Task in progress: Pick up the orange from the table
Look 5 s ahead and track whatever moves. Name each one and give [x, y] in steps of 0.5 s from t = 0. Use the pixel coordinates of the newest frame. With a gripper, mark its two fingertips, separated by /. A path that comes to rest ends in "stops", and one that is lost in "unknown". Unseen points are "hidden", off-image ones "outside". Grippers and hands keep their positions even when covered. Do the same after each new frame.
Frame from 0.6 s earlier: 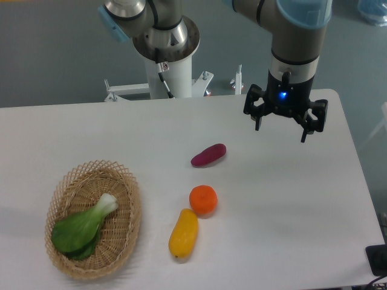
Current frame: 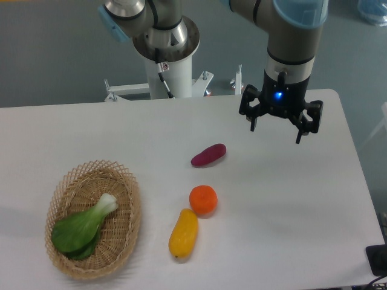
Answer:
orange: [203, 200] [203, 200] [203, 200] [203, 200] [203, 200] [203, 200] [203, 200] [202, 201] [210, 198] [233, 192] [245, 171]
gripper: [297, 139]/[256, 128] [288, 145]/[247, 138] [278, 150]/[238, 142] [247, 169]/[211, 162] [227, 189]/[194, 181] [217, 197]/[186, 188] [217, 200]/[186, 192] [215, 201]/[191, 195] [213, 201]/[195, 196] [245, 198]/[222, 195] [261, 163]/[238, 156]

